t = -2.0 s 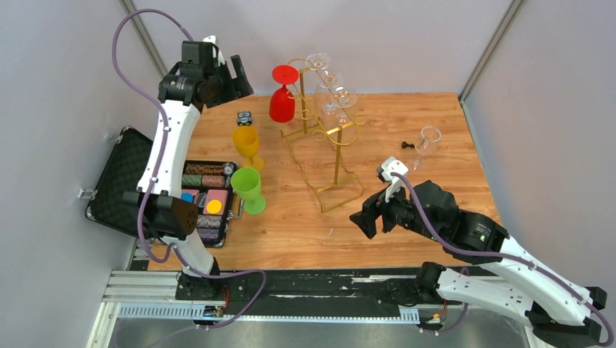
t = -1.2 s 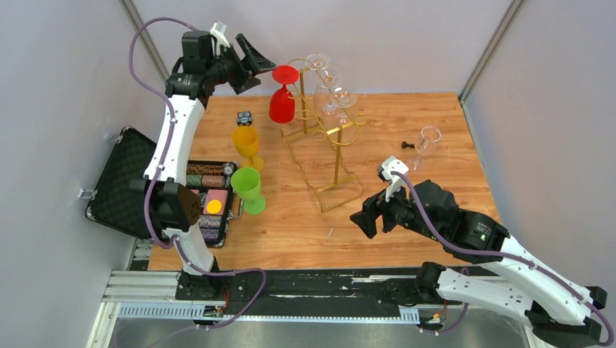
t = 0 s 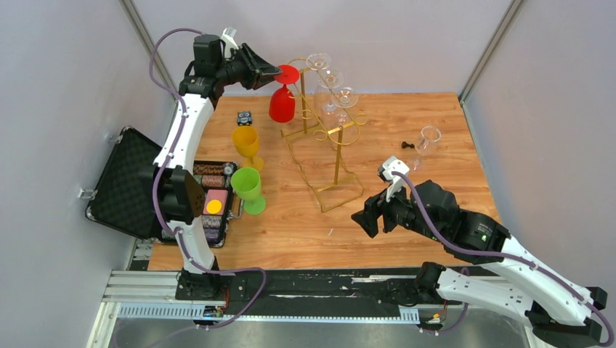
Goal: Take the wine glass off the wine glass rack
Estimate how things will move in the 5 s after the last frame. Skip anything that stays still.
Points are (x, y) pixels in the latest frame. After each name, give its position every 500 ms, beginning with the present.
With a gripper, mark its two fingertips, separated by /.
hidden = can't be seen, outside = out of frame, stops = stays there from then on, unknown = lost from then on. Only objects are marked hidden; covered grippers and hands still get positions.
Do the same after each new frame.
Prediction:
red wine glass: (283, 97) (286, 94) (286, 94) (285, 94) (280, 87) (276, 87) (270, 87) (263, 86) (256, 92) (261, 114) (285, 151)
robot's left gripper: (277, 76)/(281, 71) (280, 74)/(280, 74) (280, 74)/(280, 74) (279, 74)/(279, 74) (277, 67)/(277, 67) (273, 70)/(273, 70) (267, 69)/(267, 69) (258, 67)/(258, 67) (254, 78)/(254, 78) (263, 111)/(263, 111) (289, 158)/(289, 158)
robot's right gripper: (353, 216)/(370, 200) (354, 216)/(371, 201) (355, 216)/(371, 201) (354, 216)/(370, 202) (353, 216)/(369, 202) (353, 216)/(369, 202) (352, 214)/(369, 200) (352, 208)/(369, 194) (354, 198)/(375, 185) (352, 192)/(372, 179) (344, 189)/(364, 177)

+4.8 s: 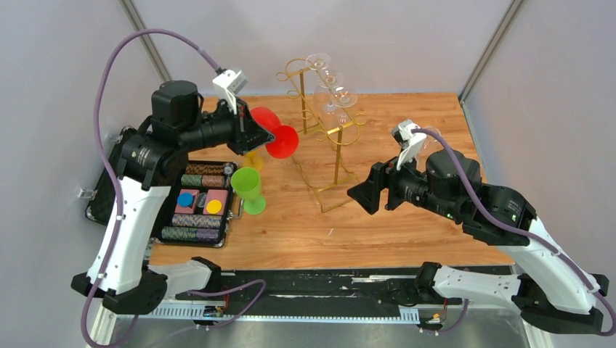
red wine glass: (273, 132) (299, 173) (302, 183) (309, 185) (311, 185) (312, 186) (323, 193) (339, 194) (338, 195) (334, 193) (322, 190)
robot's left gripper: (274, 137)/(274, 137) (301, 184)/(301, 184) (310, 206)/(310, 206) (321, 217)/(321, 217) (325, 218)/(325, 218) (326, 217)/(328, 220) (318, 199)/(335, 230) (301, 181)/(322, 206) (280, 164)/(303, 176) (275, 169)/(294, 172) (278, 176)/(293, 178)
robot's right gripper: (349, 190)/(369, 178) (340, 188)/(360, 178) (329, 192)/(348, 184) (318, 204)/(335, 199) (315, 213)/(322, 211) (316, 212)/(317, 212) (327, 218)/(328, 217) (345, 217)/(346, 216) (350, 214)/(351, 213) (348, 208)/(349, 206) (338, 202)/(338, 201)

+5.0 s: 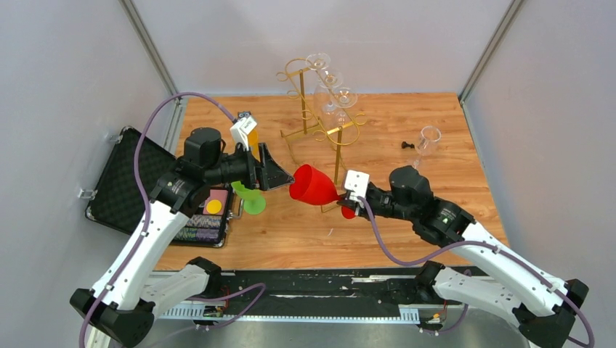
red wine glass: (321, 189) (313, 187) (308, 186) (304, 183) (292, 166) (276, 139) (255, 115) (234, 108) (219, 121) (217, 133) (218, 135)
robot's left gripper: (278, 176)/(293, 178) (280, 182)/(292, 183) (286, 184)/(286, 184) (283, 182)/(283, 182) (270, 165)/(270, 165) (259, 137)/(259, 137) (237, 113)/(237, 113) (214, 107)/(214, 107) (199, 118)/(199, 118) (201, 131)/(201, 131) (201, 133)/(202, 132)
robot's right gripper: (337, 202)/(337, 200) (328, 199)/(329, 197) (326, 198)/(327, 197) (328, 200)/(330, 190) (340, 199)/(346, 186) (343, 200)/(350, 187) (346, 204)/(354, 190) stops

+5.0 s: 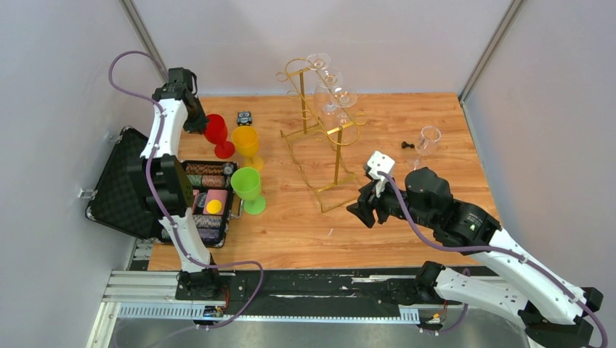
robot's left gripper: (201, 133)/(202, 132) (194, 132)/(208, 126) (187, 121)/(205, 114) (202, 106)/(223, 100) (243, 102)/(262, 99) (260, 101)/(279, 99) (269, 98)/(287, 96) stops
robot's right gripper: (347, 208)/(358, 192) (347, 206)/(359, 189) (350, 197)/(365, 179) (357, 185)/(376, 172) (364, 173)/(380, 165) (350, 173)/(364, 164) (335, 161)/(350, 150) (327, 158)/(340, 148) (319, 165)/(330, 154) (311, 171)/(322, 159) (330, 166)/(348, 151)

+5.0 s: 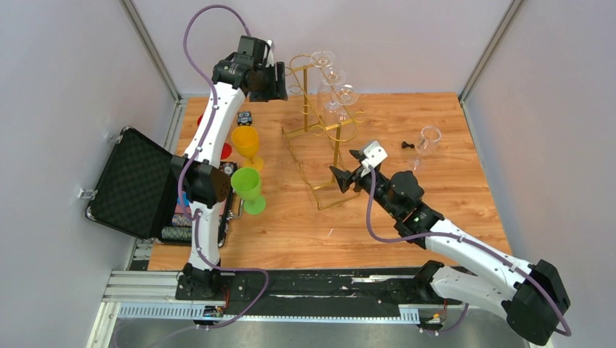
gold wire rack with clear glasses: (323, 126) (323, 126) (321, 127) (316, 130) (310, 135) (307, 137) (307, 142) stops
robot's left gripper: (267, 99)/(286, 98) (266, 99)/(285, 97) (263, 98)/(281, 96) (263, 96)/(281, 95) (262, 96)/(281, 95) (261, 97)/(280, 96) (252, 97)/(272, 96) (242, 93)/(265, 93) (236, 103)/(260, 103) (246, 92)/(252, 92) (263, 94)/(263, 94)
robot's right gripper: (331, 166)/(349, 151) (327, 165)/(345, 150) (317, 162)/(334, 146) (310, 168)/(325, 152) (299, 176)/(312, 158) (294, 176)/(309, 158) (321, 167)/(344, 148) (345, 158)/(373, 141) (351, 149)/(379, 136) (358, 147)/(378, 137) (361, 149)/(381, 138)

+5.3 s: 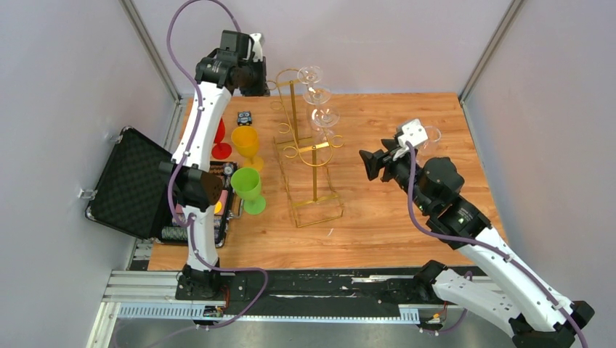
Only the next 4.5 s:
robot's left gripper: (270, 94)/(270, 94) (279, 95)/(279, 95) (282, 94)/(282, 94) (279, 93)/(280, 93) (256, 87)/(273, 88) (229, 86)/(253, 86) (219, 116)/(245, 116) (219, 131)/(245, 131) (218, 134)/(243, 135) (215, 135)/(241, 136)
robot's right gripper: (361, 151)/(381, 140) (363, 154)/(384, 144) (364, 155)/(384, 145) (357, 142)/(381, 133) (357, 123)/(381, 116) (349, 112)/(367, 111) (340, 118)/(353, 120) (334, 115)/(343, 118) (334, 113)/(338, 115) (331, 110)/(335, 112)

